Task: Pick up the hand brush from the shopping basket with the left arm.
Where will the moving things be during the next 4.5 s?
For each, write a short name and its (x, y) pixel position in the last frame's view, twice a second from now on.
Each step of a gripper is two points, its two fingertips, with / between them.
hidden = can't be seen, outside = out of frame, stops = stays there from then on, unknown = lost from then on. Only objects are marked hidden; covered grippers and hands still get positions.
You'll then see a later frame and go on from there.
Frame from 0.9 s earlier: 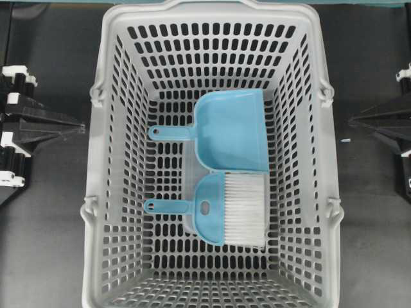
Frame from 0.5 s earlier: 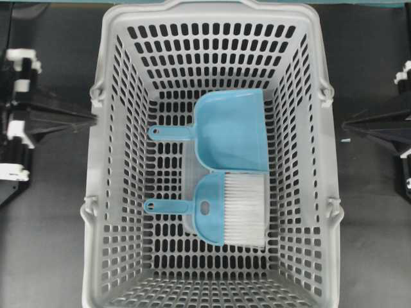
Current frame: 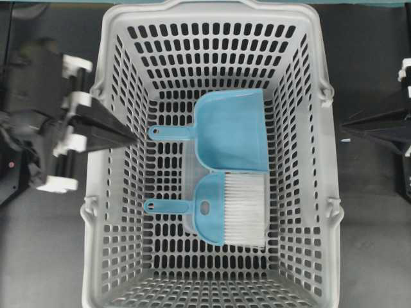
blue hand brush with white bristles: (217, 209) (217, 209) (217, 209) (217, 209) (217, 209) (218, 209) (219, 209) (218, 208) (219, 200) (222, 181)
robot's left gripper: (140, 141)/(140, 146) (163, 155)/(162, 175) (178, 171)/(173, 222) (181, 184)/(179, 231) (181, 195)/(179, 239) (177, 195)/(174, 237) (178, 211)/(177, 226) (180, 211)/(178, 227) (171, 188)/(170, 207) (171, 176)/(171, 196)
robot's right gripper: (352, 137)/(352, 127) (353, 164)/(347, 110) (352, 164)/(346, 110) (353, 163)/(346, 109) (352, 163)/(345, 109) (351, 164)/(345, 110) stops

